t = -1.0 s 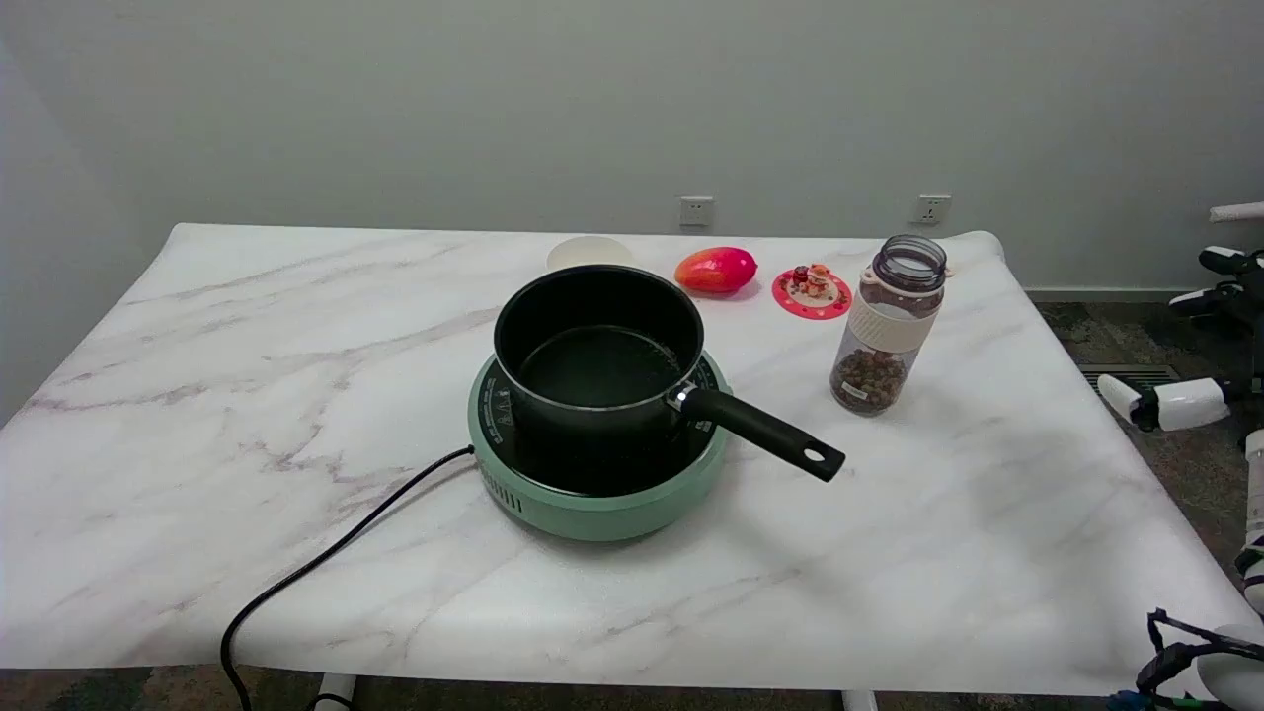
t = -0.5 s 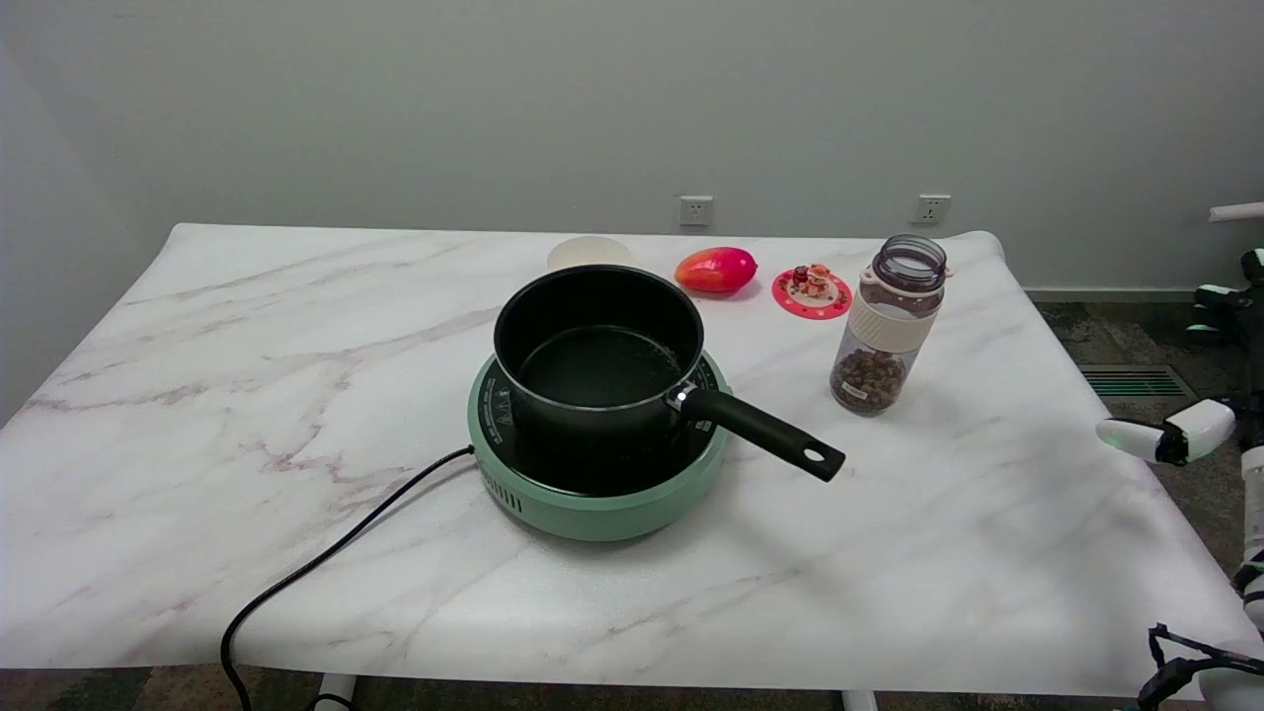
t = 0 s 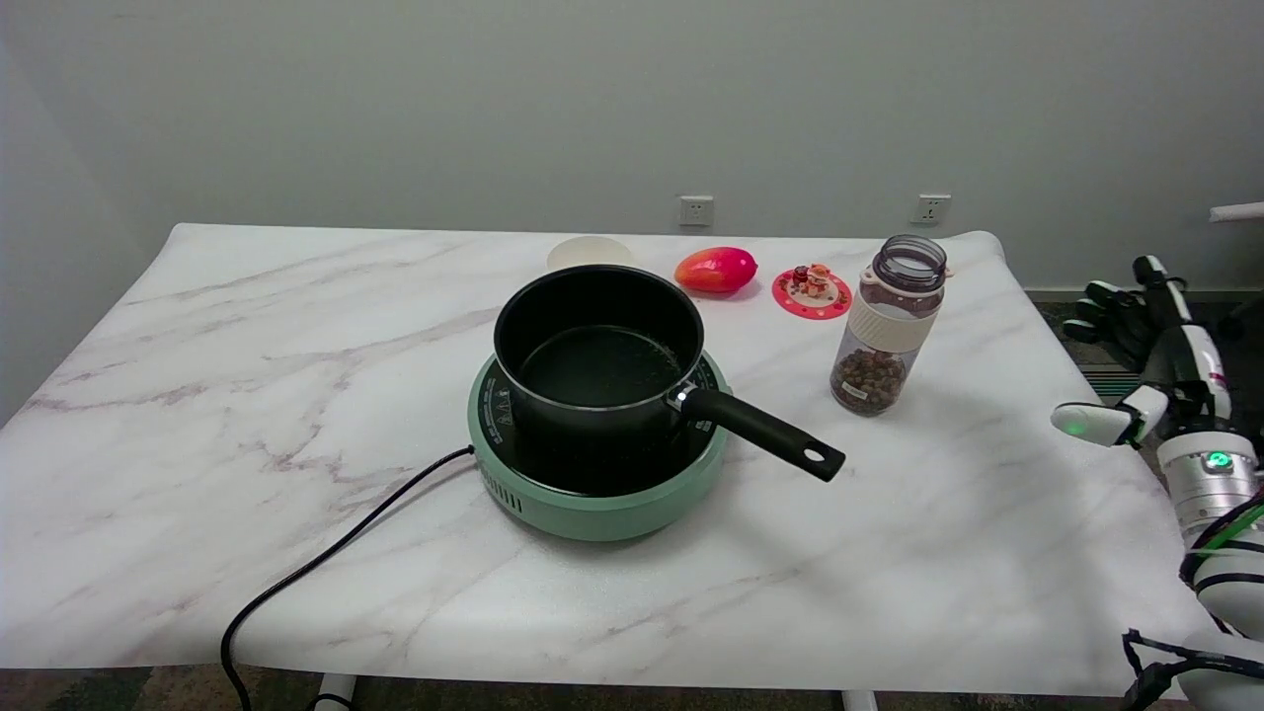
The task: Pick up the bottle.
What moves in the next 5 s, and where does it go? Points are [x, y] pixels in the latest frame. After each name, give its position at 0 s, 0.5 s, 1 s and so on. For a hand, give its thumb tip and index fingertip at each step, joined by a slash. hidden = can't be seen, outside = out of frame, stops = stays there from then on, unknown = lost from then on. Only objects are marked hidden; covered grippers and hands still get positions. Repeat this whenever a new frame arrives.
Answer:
five-fingered robot hand: [1057, 417]/[1142, 263] [1043, 424]/[1063, 278] [1031, 427]/[1016, 280] [1003, 408]/[979, 259] [971, 391]/[942, 245] [944, 386]/[910, 243] [915, 386]/[888, 254] [861, 370]/[869, 268] [860, 366]/[870, 262] [862, 363]/[872, 259] [865, 365]/[875, 270]

